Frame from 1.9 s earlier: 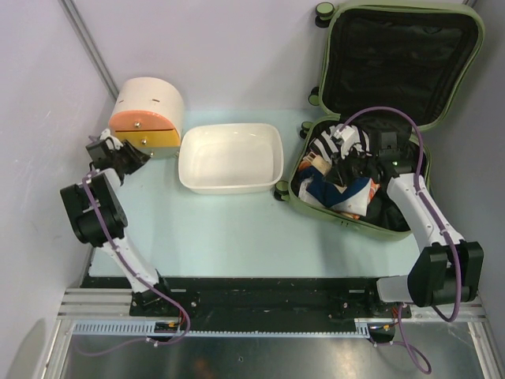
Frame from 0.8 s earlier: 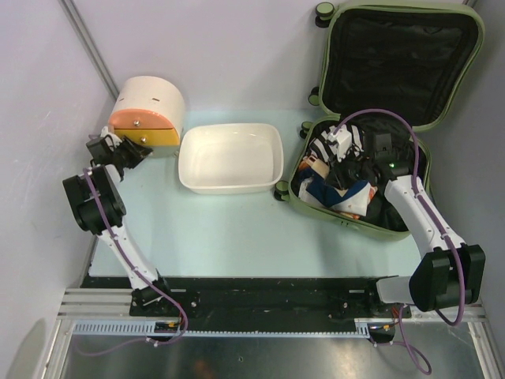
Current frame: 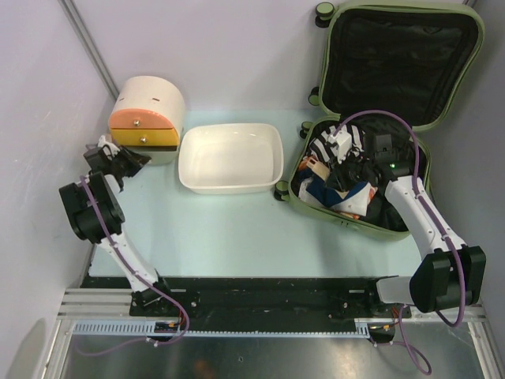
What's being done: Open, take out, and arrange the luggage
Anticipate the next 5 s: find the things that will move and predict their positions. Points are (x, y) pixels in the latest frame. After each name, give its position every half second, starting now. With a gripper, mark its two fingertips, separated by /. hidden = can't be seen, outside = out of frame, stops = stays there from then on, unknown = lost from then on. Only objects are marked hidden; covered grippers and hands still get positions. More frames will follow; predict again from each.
beige cosmetic tube: (327, 176) (325, 176) (313, 170) (271, 160) (259, 160) (233, 158) (193, 153) (153, 149) (149, 155) (148, 160) (148, 159)
robot's left gripper: (147, 160)/(149, 158) (145, 171)/(148, 168) (138, 158)/(150, 153) (231, 162)/(238, 172) (248, 155)/(252, 163) (250, 150)/(250, 150) (180, 145)/(180, 145) (144, 149)/(144, 149) (140, 158)/(143, 144) (133, 160)/(133, 158) (139, 168)/(139, 168)
robot's right gripper: (326, 184)/(328, 181) (325, 184)/(327, 182) (311, 177)/(313, 175) (266, 167)/(267, 164) (250, 171)/(251, 168) (247, 165)/(249, 161) (268, 157)/(280, 145) (279, 157)/(291, 145) stops

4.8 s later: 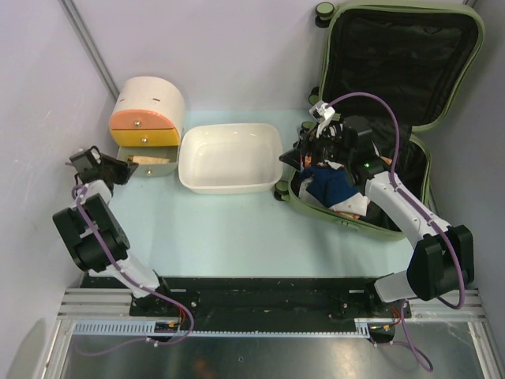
gray-green drawer: (148, 160) (148, 158) (149, 153) stops
robot's left gripper: (136, 164)/(136, 164) (143, 165)/(143, 165) (150, 152)/(150, 152) (150, 145)/(151, 143) (142, 156)/(159, 146) (166, 115)/(193, 130) (208, 122)/(229, 142) (211, 125)/(231, 145) (212, 126)/(232, 146) stops
robot's right gripper: (281, 157)/(293, 145) (282, 156)/(295, 145) (285, 156)/(298, 146) (294, 157)/(308, 147) (321, 153)/(341, 142) (349, 147)/(372, 139) (353, 158)/(373, 151) (346, 163)/(363, 156) (349, 161)/(361, 157) (357, 153)/(371, 149) (355, 153)/(369, 148)

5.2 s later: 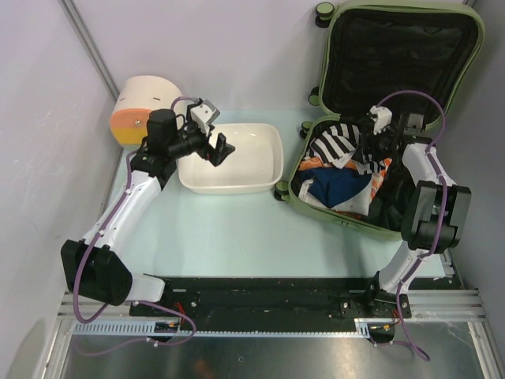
robot's left gripper: (216, 128)/(235, 147) (216, 129)/(235, 148) (217, 128)/(236, 147) (219, 128)/(237, 147) (219, 128)/(237, 146) (220, 126)/(238, 144) (226, 121)/(243, 140) (258, 111)/(273, 130) (267, 107)/(281, 126) stops
robot's right gripper: (353, 157)/(367, 152) (350, 163)/(367, 155) (362, 158)/(367, 155) (355, 158)/(370, 151) (355, 166)/(370, 157) (367, 156)/(368, 156) (369, 144)/(369, 144) (365, 131)/(365, 131) (365, 137)/(367, 137) (354, 148)/(369, 140) (354, 155)/(369, 145)

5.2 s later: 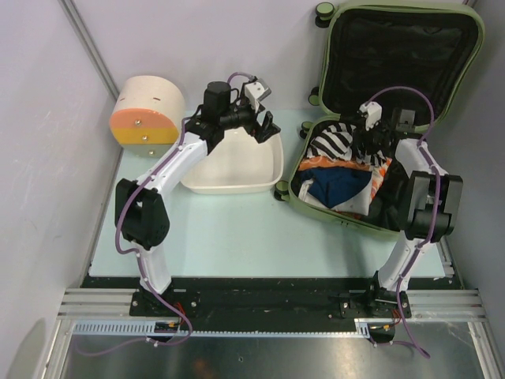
black-and-white striped cloth: (344, 144) (346, 138) (345, 126) (335, 120) (301, 143) (270, 149) (249, 147) (250, 143) (240, 155) (235, 161) (235, 161)
robot's left gripper: (266, 110)/(281, 129) (266, 110)/(281, 129) (266, 105)/(281, 126) (268, 101)/(280, 126) (284, 117)/(289, 148) (278, 147)/(279, 153) (249, 121)/(249, 121) (247, 130)/(247, 130) (221, 156)/(223, 170) (228, 138)/(231, 155) (252, 154)/(253, 172)
robot's right gripper: (350, 150)/(362, 142) (367, 130)/(367, 130) (363, 113)/(363, 113) (355, 102)/(355, 102) (312, 122)/(312, 122) (300, 135)/(300, 135) (315, 135)/(321, 125) (321, 136)/(329, 127) (324, 138)/(334, 128) (327, 150)/(338, 142) (334, 148)/(345, 140)

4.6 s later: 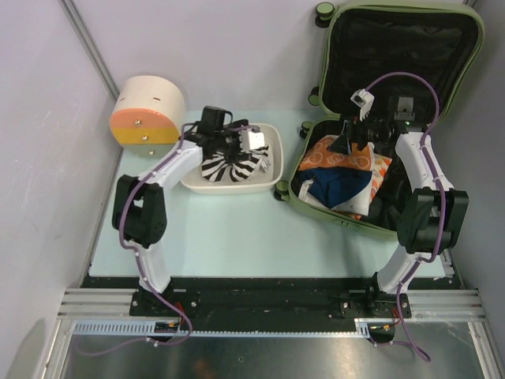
black-and-white striped cloth: (235, 161) (235, 161) (228, 146) (238, 161) (236, 161) (233, 163) stops
robot's left gripper: (242, 135)/(245, 156) (254, 156)/(254, 169) (240, 127)/(240, 127) (256, 160)/(261, 173) (231, 135)/(240, 150) (219, 160)/(228, 174) (219, 149)/(232, 165) (232, 115)/(249, 128) (282, 129)/(300, 128) (294, 148)/(309, 132) (304, 139)/(304, 139)
robot's right gripper: (328, 148)/(338, 140) (334, 148)/(345, 140) (334, 148)/(345, 140) (336, 150)/(347, 143) (336, 150)/(348, 143) (321, 156)/(332, 145) (308, 170)/(317, 155) (318, 154)/(318, 154) (334, 135)/(334, 135) (320, 141)/(320, 141) (306, 146)/(306, 146)

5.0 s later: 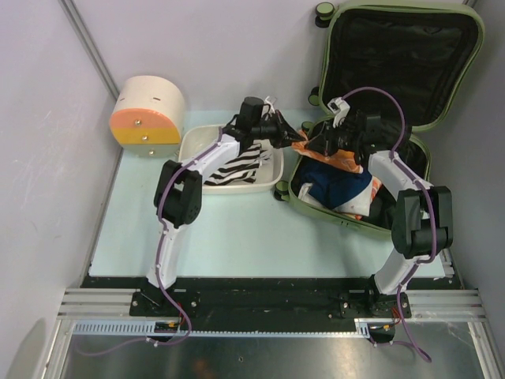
orange patterned towel: (327, 152) (278, 152) (239, 155) (230, 160) stops
navy blue garment: (336, 174) (337, 173) (337, 172) (337, 172) (337, 172) (337, 170) (338, 166) (343, 161) (347, 158) (346, 160) (339, 166)
robot's left gripper: (303, 140)/(303, 140) (248, 137)/(248, 137) (211, 157)/(211, 157) (196, 143)/(216, 145) (229, 135)/(246, 150) (230, 134)/(247, 149) (265, 138)/(277, 159) (326, 159)/(331, 185) (326, 168)/(329, 178) (333, 152)/(333, 152) (328, 183)/(328, 183)
robot's right gripper: (306, 146)/(306, 146) (313, 141)/(327, 135) (321, 148)/(336, 142) (343, 161)/(360, 155) (337, 189)/(340, 174) (338, 196)/(338, 196) (360, 169)/(360, 169) (365, 153)/(365, 153) (373, 150)/(373, 150) (385, 135)/(385, 135) (382, 165)/(382, 165)

